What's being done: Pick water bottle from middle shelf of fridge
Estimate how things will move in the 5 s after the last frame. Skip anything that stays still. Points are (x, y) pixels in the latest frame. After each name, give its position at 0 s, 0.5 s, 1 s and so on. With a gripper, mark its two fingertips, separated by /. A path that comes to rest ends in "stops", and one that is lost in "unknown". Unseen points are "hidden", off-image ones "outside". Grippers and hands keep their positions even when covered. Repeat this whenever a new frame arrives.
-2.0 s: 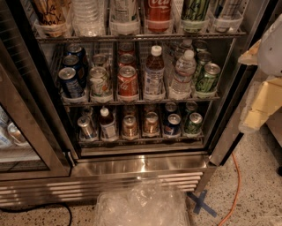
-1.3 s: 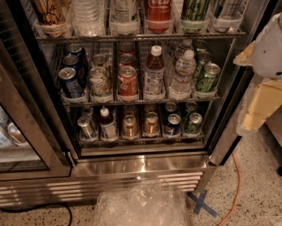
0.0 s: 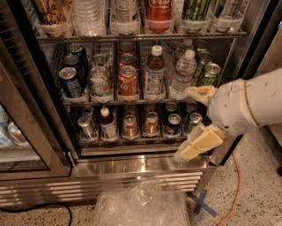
robot gripper: (176, 159)/(186, 90) (170, 150)/(184, 79) (167, 147)/(185, 78) (166, 148)/(197, 93) (164, 149)/(208, 108) (175, 148)/(225, 122) (182, 145)/(234, 124) (178, 142)/(233, 119) (173, 138)/(235, 113) (168, 133)/(237, 107) (167, 132)/(238, 104)

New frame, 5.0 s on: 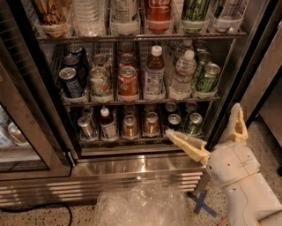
robot gripper: (167, 132)/(238, 104) (166, 129)/(233, 102) (165, 127)/(230, 102) (165, 123)/(225, 102) (159, 119)/(216, 101) (153, 114)/(208, 99) (153, 110)/(207, 97) (154, 106)/(207, 93) (161, 100)/(198, 91) (166, 96)/(192, 90) (161, 98)/(196, 90)

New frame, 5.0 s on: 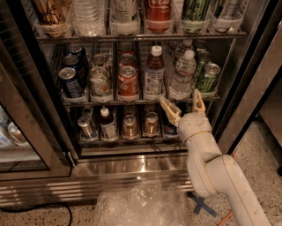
robot gripper: (161, 98)/(196, 90) (164, 94)/(193, 87) (167, 89)/(194, 84) (166, 86)/(196, 81) (166, 83)/(196, 79) (166, 79)/(196, 75) (165, 75)/(196, 72) (165, 73)/(196, 71) (167, 72)/(195, 72) stops

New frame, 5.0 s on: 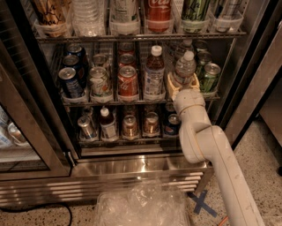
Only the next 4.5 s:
clear water bottle with white cap: (183, 75) (183, 75) (185, 73) (187, 70) (190, 66) (192, 70) (194, 73) (186, 77) (183, 80) (189, 91)
robot gripper: (169, 73)/(195, 74) (170, 72)/(195, 73) (171, 70)/(197, 72) (173, 67)/(200, 68) (175, 63)/(204, 64) (175, 71)/(207, 69) (175, 78)/(209, 73) (169, 85)/(201, 74) (167, 90)/(197, 76) (173, 101)/(201, 86)

